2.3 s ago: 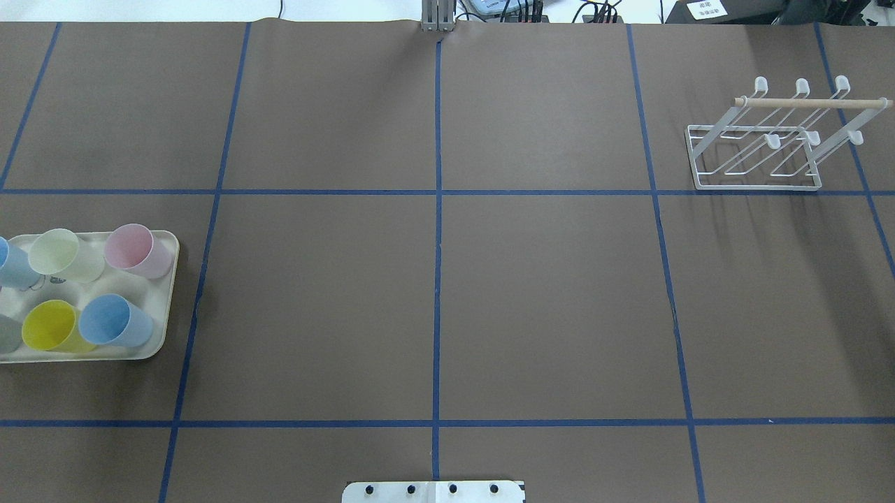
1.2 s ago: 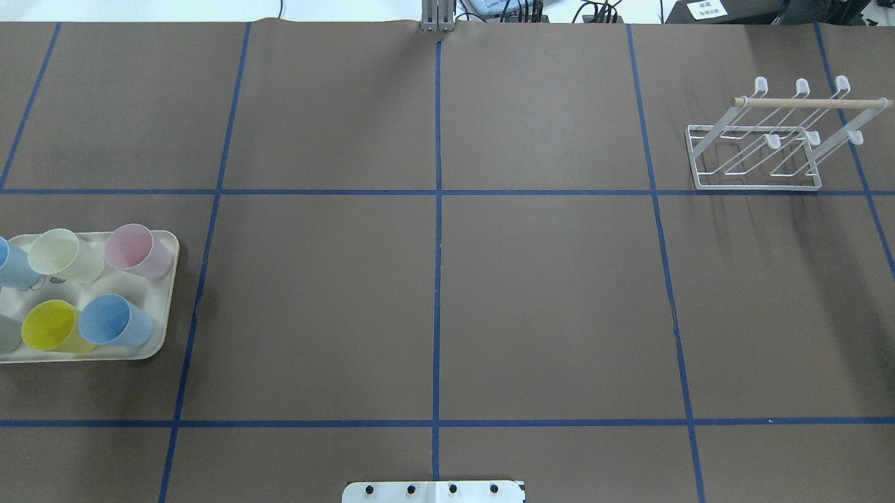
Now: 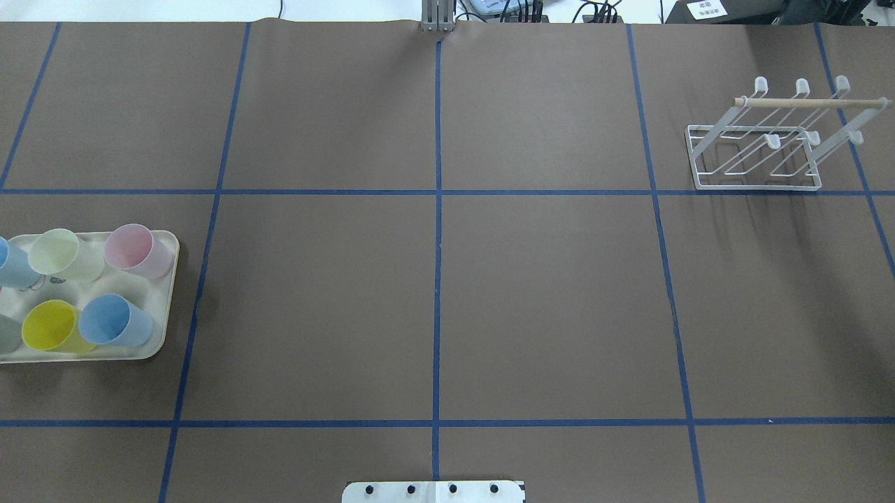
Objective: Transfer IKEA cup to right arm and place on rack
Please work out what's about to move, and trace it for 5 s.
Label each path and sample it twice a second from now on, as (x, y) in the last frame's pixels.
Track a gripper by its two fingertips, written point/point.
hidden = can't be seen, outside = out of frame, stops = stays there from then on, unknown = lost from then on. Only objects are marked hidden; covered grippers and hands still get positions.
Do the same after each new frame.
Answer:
light blue cup: (14, 264) (14, 264) (14, 264) (14, 264) (14, 264) (14, 264) (14, 264) (14, 264) (10, 255) (3, 185) (10, 131)
robot's right gripper: outside outside (858, 181)/outside (801, 210)/(853, 198) (796, 212)/(848, 200) (796, 213)/(848, 201) (796, 213)/(848, 201) (795, 213)/(847, 200) (778, 196)/(830, 183) (721, 152)/(768, 132) (667, 128)/(705, 97)

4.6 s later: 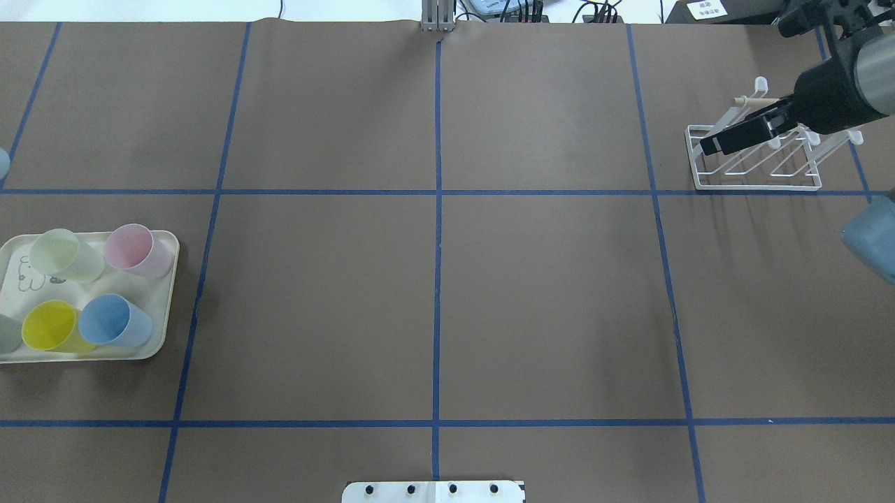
light blue cup: (1, 163) (13, 119) (33, 94) (74, 94) (137, 100) (271, 126) (350, 147) (372, 161) (378, 164) stops
robot's left gripper: outside outside outside (32, 106)/(32, 104) (123, 102)/(124, 101) (269, 133)/(270, 131) (323, 168)/(323, 167) (338, 178)/(339, 177) (344, 180)/(345, 179) (349, 179)/(350, 177) (351, 178)/(352, 176)
robot's right gripper: (706, 147)/(749, 124) (649, 120)/(688, 88) (584, 136)/(620, 97) (500, 171)/(532, 126) (440, 215)/(471, 162) (403, 223)/(436, 169) (395, 223)/(429, 167) (385, 218)/(418, 159) (385, 217)/(417, 155) stops

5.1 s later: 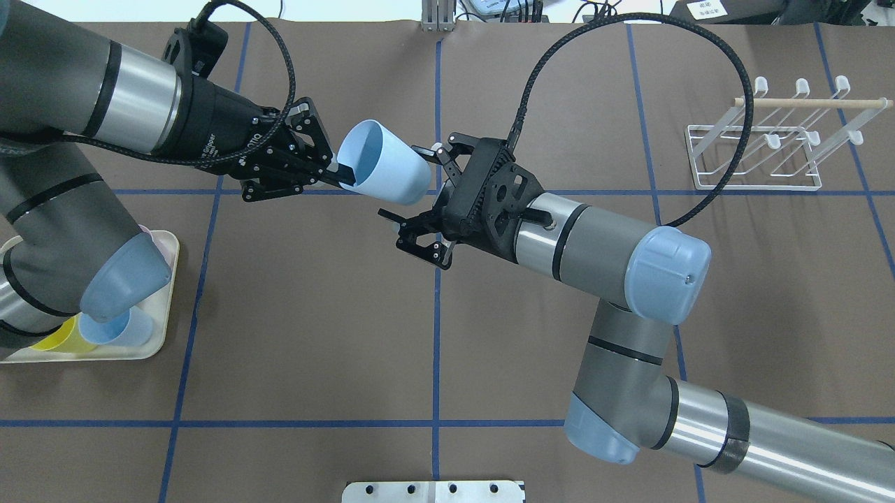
light blue cup: (383, 163) (387, 165) (387, 166) (388, 164) (413, 140) (503, 95) (605, 81) (773, 75) (847, 53) (863, 29) (871, 27)
robot's left gripper: (351, 177)/(353, 176) (354, 175)/(355, 174) (355, 176)/(358, 173) (338, 185)/(368, 155) (281, 187)/(325, 149) (146, 172)/(189, 150) (3, 156)/(52, 154) outside outside stops
robot's right gripper: (384, 210)/(412, 154) (384, 203)/(409, 154) (384, 201)/(408, 155) (385, 200)/(409, 155) (409, 177)/(436, 137) (501, 137)/(532, 97) (644, 117)/(671, 73) (796, 103)/(813, 53) (892, 57)/(888, 9) outside outside

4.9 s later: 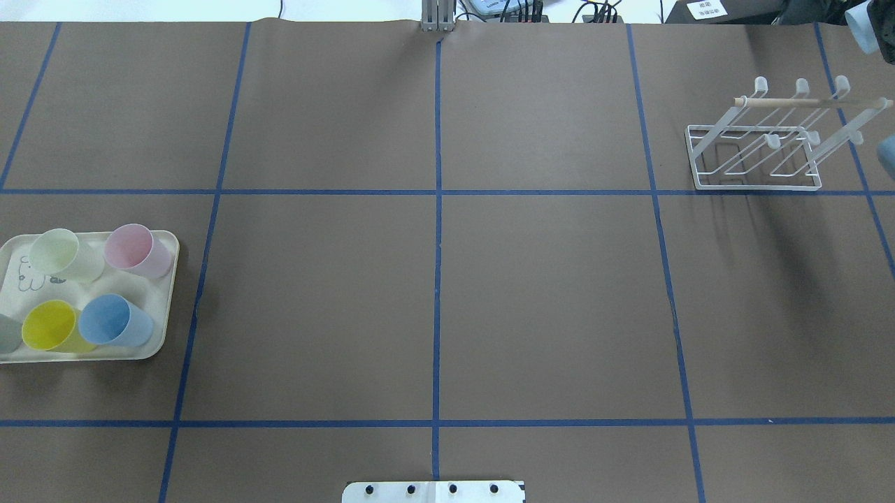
light blue cup: (871, 25) (869, 37) (858, 59) (853, 68) (846, 74) (836, 79) (817, 94) stops
robot's right gripper: outside outside outside/(882, 21) (893, 68)/(877, 33) (883, 74)/(866, 41) (871, 79)/(853, 47) (869, 81)/(847, 41) (863, 73)/(839, 26) (856, 43)/outside (817, 55)/outside (767, 63)/(807, 12)

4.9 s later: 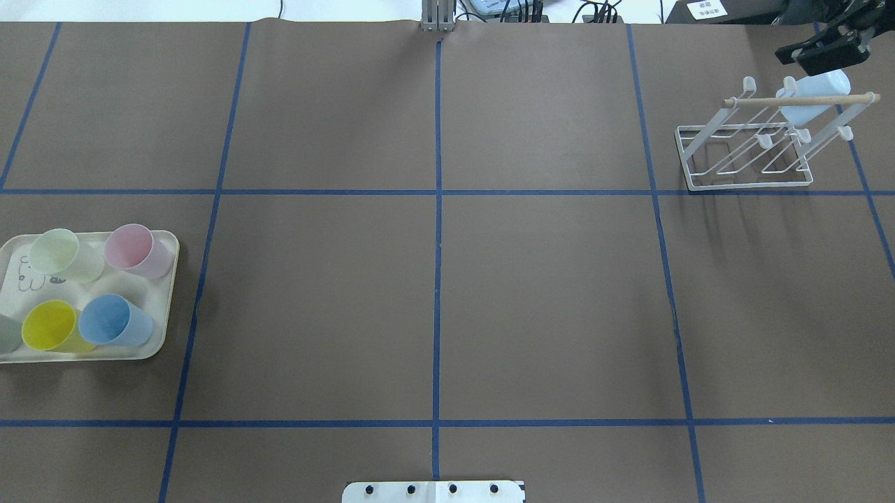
pale green cup: (66, 256) (66, 256) (66, 256) (66, 256) (66, 256) (66, 258) (66, 258) (40, 196) (57, 139) (84, 117) (119, 97)
robot's left gripper: outside outside/(16, 221) outside/(46, 241) (11, 243)/(51, 251) (19, 250)/(49, 255) (36, 257)/(48, 259) (41, 257)/(43, 257) (8, 200)/(9, 200) (20, 141)/(21, 141) (55, 120)/(55, 119) (78, 103)/(78, 102)
robot's right gripper: (779, 56)/(818, 1) (703, 120)/(740, 79) (656, 150)/(697, 111) (636, 158)/(678, 119) (633, 159)/(675, 119) (633, 160)/(675, 120) (628, 162)/(669, 121) (593, 156)/(633, 112) (537, 156)/(571, 108) (500, 168)/(530, 116) (453, 212)/(474, 153)

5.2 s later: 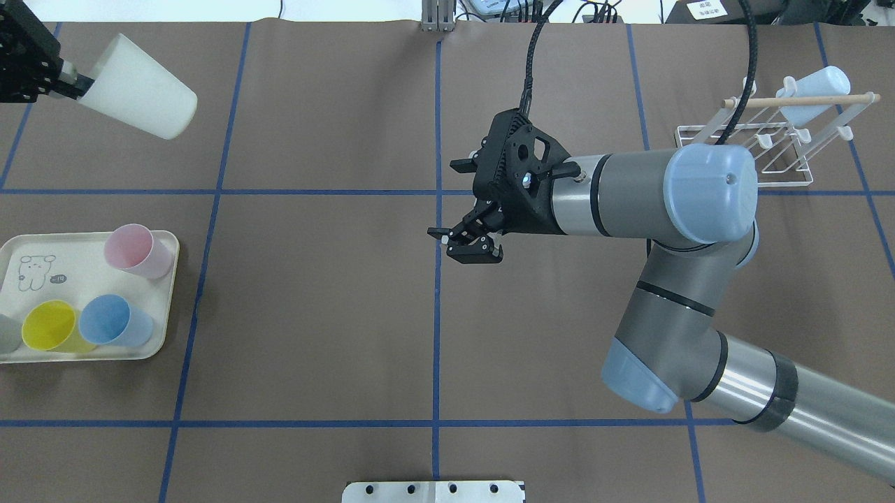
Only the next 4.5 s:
pale green cup: (138, 88) (225, 116) (287, 146) (315, 163) (336, 174) (344, 179) (349, 184) (351, 184) (365, 174) (438, 121)
robot's left gripper: (102, 99)/(103, 98) (194, 128)/(195, 127) (253, 158)/(254, 157) (282, 172)/(283, 171) (303, 184)/(304, 183) (315, 190)/(316, 189) (317, 190)/(318, 189) (319, 189)/(320, 188) (283, 187)/(320, 152) (177, 164)/(217, 133)
robot's right gripper: (433, 230)/(453, 169) (388, 242)/(410, 177) (372, 244)/(395, 179) (360, 241)/(384, 173) (355, 239)/(379, 170) (353, 238)/(377, 169) (352, 231)/(373, 171) (355, 224)/(373, 173) (377, 213)/(396, 166) (441, 163)/(464, 120)

